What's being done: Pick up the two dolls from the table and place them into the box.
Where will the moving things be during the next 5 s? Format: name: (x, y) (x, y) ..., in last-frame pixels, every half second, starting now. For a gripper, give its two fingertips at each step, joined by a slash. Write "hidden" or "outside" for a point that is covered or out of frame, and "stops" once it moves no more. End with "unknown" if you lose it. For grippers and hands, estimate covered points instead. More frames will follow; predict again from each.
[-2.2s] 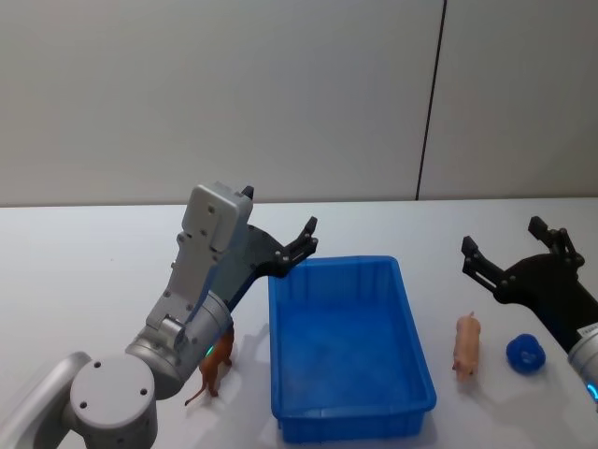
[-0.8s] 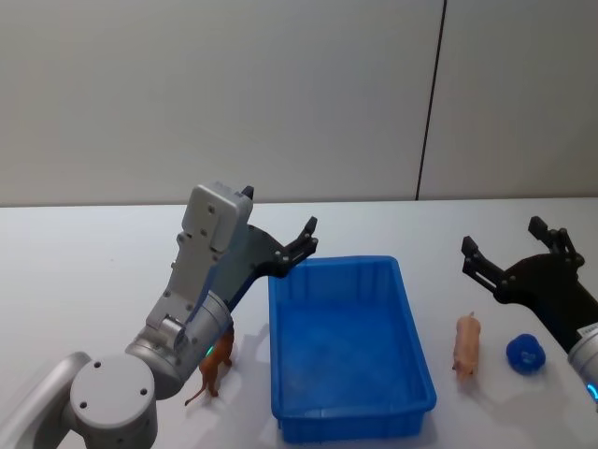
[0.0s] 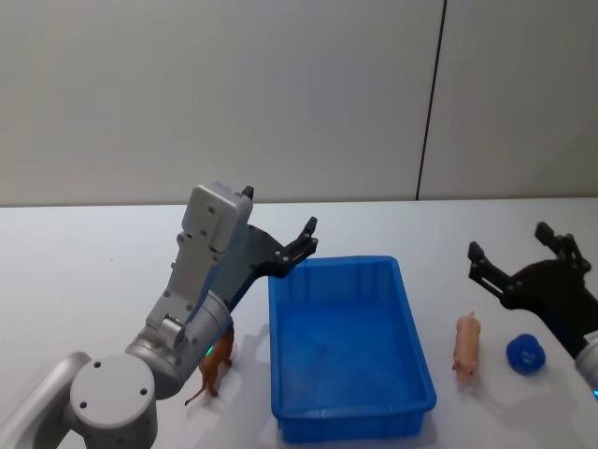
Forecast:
round blue toy: (526, 355) (526, 355) (526, 355) (526, 355) (526, 355) (526, 355) (527, 353) (532, 326) (495, 277) (459, 248) (424, 306)
right gripper: (473, 244)/(541, 224) (520, 288)/(591, 274) (523, 325)/(591, 312) (515, 341)/(581, 330) (504, 353)/(567, 342) (502, 350)/(550, 343) (506, 348)/(542, 343) (513, 322)/(546, 318) (477, 271)/(511, 272) (437, 235)/(474, 238) (379, 254)/(421, 248)

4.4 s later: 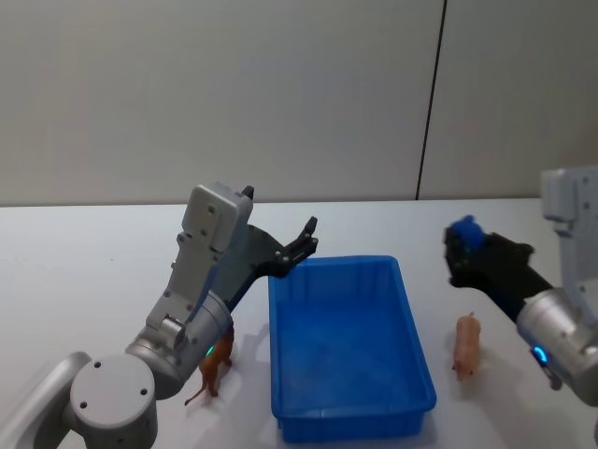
round blue toy: (466, 237) (431, 294) (395, 352) (363, 381) (358, 385) (354, 389) stops
right gripper: (448, 231)/(484, 236) (391, 250)/(432, 246) (333, 270)/(380, 256) (314, 279)/(368, 258) (373, 282)/(431, 265) (433, 285)/(494, 273) (458, 308)/(522, 299) (454, 320)/(517, 312) (443, 329)/(505, 322) (437, 334)/(498, 328) (436, 337)/(494, 333)

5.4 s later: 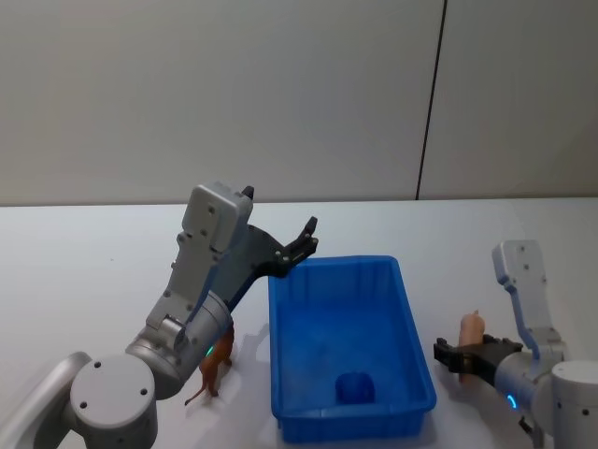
pink toy pig: (470, 347) (468, 342) (465, 313) (440, 254) (395, 233) (349, 323) (312, 340) stops
left gripper: (249, 188)/(314, 219) (249, 188)/(314, 219) (249, 188)/(314, 219) (249, 188)/(314, 219) (249, 188)/(314, 219) (249, 188)/(314, 219) (249, 188)/(314, 219) (249, 188)/(314, 219) (241, 208)/(304, 237) (219, 259)/(281, 284) (197, 310)/(257, 330)
right gripper: (440, 340)/(487, 336) (448, 340)/(482, 340) (446, 309)/(479, 311) (419, 251)/(455, 254) (372, 233)/(412, 235) (341, 259)/(375, 254) (330, 269)/(373, 265) (363, 242)/(420, 240) (421, 218)/(480, 222) (463, 210)/(524, 217) (506, 201)/(568, 212)

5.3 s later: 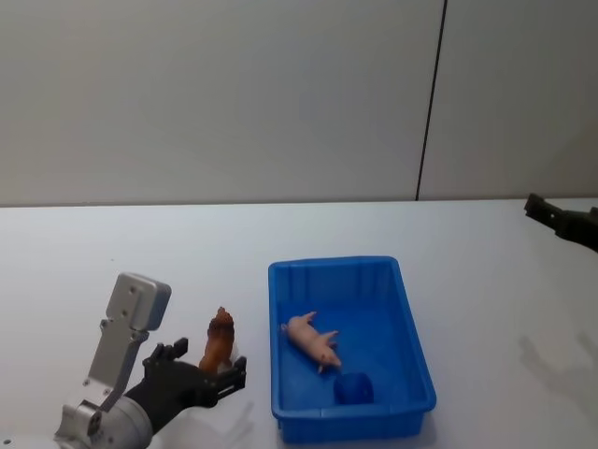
brown toy lion: (217, 352) (217, 352) (217, 351) (215, 346) (210, 325) (218, 278) (254, 234) (303, 240) (364, 302) (370, 318) (363, 320)
left gripper: (184, 340)/(243, 358) (187, 346)/(242, 362) (191, 344)/(239, 358) (197, 343)/(232, 351) (197, 326)/(224, 331) (206, 279)/(233, 284) (241, 236)/(272, 243) (289, 244)/(319, 253) (326, 260)/(357, 278) (312, 233)/(350, 255) (286, 194)/(333, 220)

